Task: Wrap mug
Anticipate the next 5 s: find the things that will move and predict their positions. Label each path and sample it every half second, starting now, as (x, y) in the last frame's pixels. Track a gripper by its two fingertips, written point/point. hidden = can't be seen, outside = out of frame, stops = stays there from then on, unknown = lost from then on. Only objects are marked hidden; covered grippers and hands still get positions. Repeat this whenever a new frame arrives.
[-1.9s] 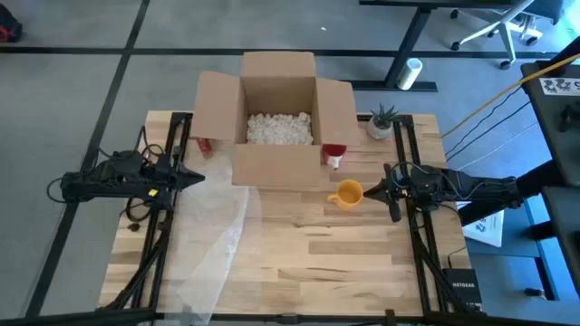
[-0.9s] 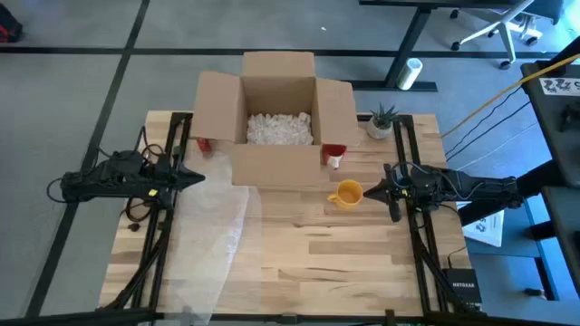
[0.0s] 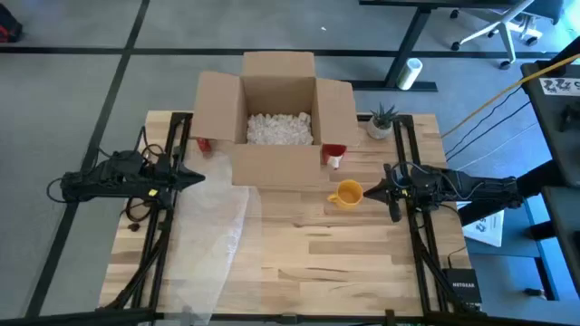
left gripper: (205, 177)/(205, 179) (205, 177)/(205, 179) (205, 177)/(205, 179) (205, 177)/(205, 179) (206, 176)/(206, 179) (213, 181)/(213, 186) (223, 189)/(224, 198) (234, 197)/(235, 210) (234, 208)/(233, 222) (232, 212)/(228, 227) (233, 214)/(227, 228)

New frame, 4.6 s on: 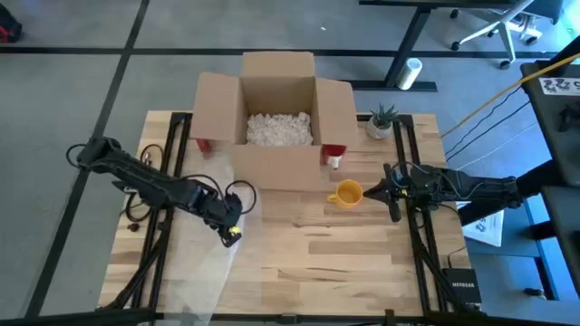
translucent bubble wrap sheet: (213, 237) (213, 237) (214, 237) (215, 238) (218, 239) (228, 239) (246, 236) (259, 233) (263, 235) stops
left gripper: (232, 212)/(227, 226) (233, 215)/(227, 228) (237, 220)/(232, 232) (238, 226)/(235, 233) (240, 229)/(239, 233) (257, 225)/(256, 228) (279, 212)/(279, 215) (288, 207)/(288, 210) (287, 205)/(289, 214) (265, 204)/(266, 219) (247, 213)/(246, 227)
right gripper: (363, 193)/(363, 196) (363, 193)/(363, 196) (363, 193)/(363, 196) (362, 188)/(362, 191) (360, 184)/(360, 187) (355, 191)/(355, 194) (350, 205)/(350, 208) (350, 217)/(350, 220) (346, 219)/(346, 222) (329, 226)/(329, 236) (310, 237)/(311, 249)

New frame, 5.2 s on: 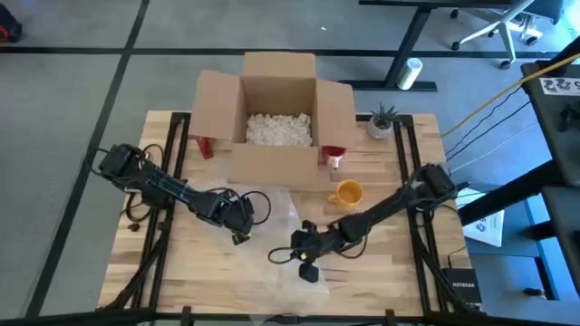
translucent bubble wrap sheet: (264, 237) (269, 235) (272, 234) stops
left gripper: (241, 216)/(238, 231) (241, 236)/(238, 249) (249, 241)/(249, 253) (257, 246)/(260, 256) (266, 251)/(267, 259) (266, 252)/(267, 260) (266, 253)/(266, 262) (267, 250)/(268, 259) (271, 239)/(273, 248) stops
right gripper: (303, 242)/(304, 254) (314, 245)/(314, 248) (328, 226)/(329, 232) (343, 207)/(344, 216) (350, 199)/(349, 211) (350, 195)/(348, 207) (350, 191)/(348, 204) (350, 192)/(349, 201) (353, 191)/(352, 196) (353, 194)/(352, 198) (348, 201)/(347, 206)

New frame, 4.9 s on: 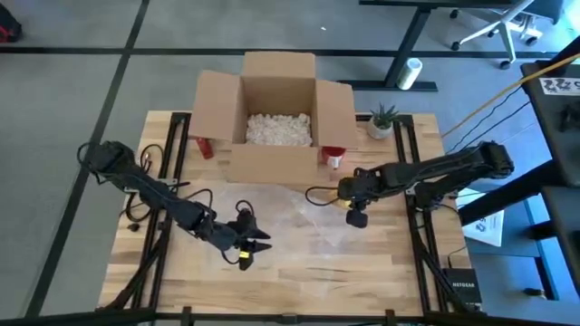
yellow mug: (346, 196) (324, 213) (296, 225) (283, 226) hidden hidden hidden (280, 233) stops
left gripper: (271, 237)/(273, 246) (255, 244)/(256, 253) (242, 253)/(243, 263) (237, 259)/(238, 268) (237, 259)/(238, 268) (237, 259)/(238, 268) (237, 259)/(237, 268) (235, 260)/(237, 269) (234, 261)/(236, 270) (234, 261)/(236, 270) (241, 242)/(243, 252)
right gripper: (351, 197)/(350, 202) (328, 216)/(328, 220) (299, 227)/(299, 232) (286, 229)/(286, 235) (286, 230)/(286, 238) (285, 230)/(285, 241) (292, 233)/(291, 246) (309, 240)/(309, 254) (343, 254)/(341, 268) (359, 238)/(352, 254) (342, 228)/(349, 252)

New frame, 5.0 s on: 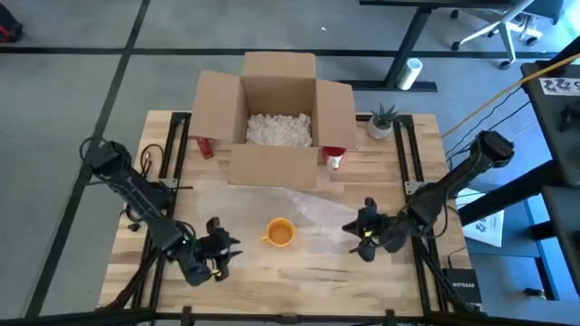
yellow mug: (280, 233) (280, 233) (280, 233) (278, 234) (270, 242) (268, 246) stops
translucent bubble wrap sheet: (275, 232) (275, 232) (275, 232) (273, 233) (268, 239) (265, 244) stops
left gripper: (241, 242)/(243, 252) (240, 236)/(244, 244) (239, 238)/(241, 243) (236, 243)/(238, 245) (233, 255)/(235, 257) (242, 265)/(243, 268) (244, 264)/(245, 267) (244, 264)/(245, 266) (244, 264)/(245, 266) (235, 252)/(235, 254) (234, 251)/(234, 254)
right gripper: (342, 228)/(349, 252) (335, 238)/(346, 254) (336, 239)/(345, 255) (336, 240)/(344, 255) (336, 239)/(343, 253) (335, 235)/(336, 243) (332, 233)/(331, 241) (335, 230)/(335, 238) (331, 226)/(332, 235) (330, 227)/(331, 235) (321, 224)/(322, 232)

